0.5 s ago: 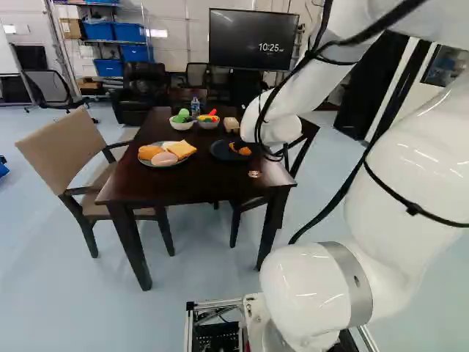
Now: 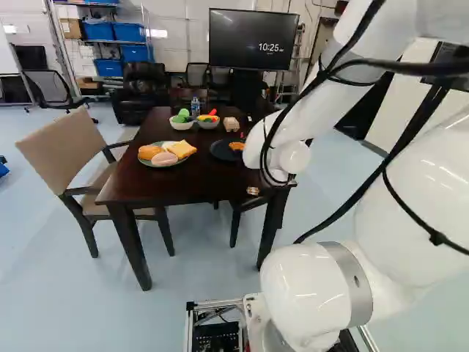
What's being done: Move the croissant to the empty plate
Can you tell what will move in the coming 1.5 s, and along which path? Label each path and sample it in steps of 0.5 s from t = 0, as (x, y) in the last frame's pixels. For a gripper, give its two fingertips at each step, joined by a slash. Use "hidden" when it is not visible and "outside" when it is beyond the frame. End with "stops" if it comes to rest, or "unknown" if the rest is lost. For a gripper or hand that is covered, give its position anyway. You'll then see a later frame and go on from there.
robot's right gripper: (241, 153)/(270, 150) (241, 158)/(272, 156) (242, 161)/(273, 160) (242, 162)/(274, 161)

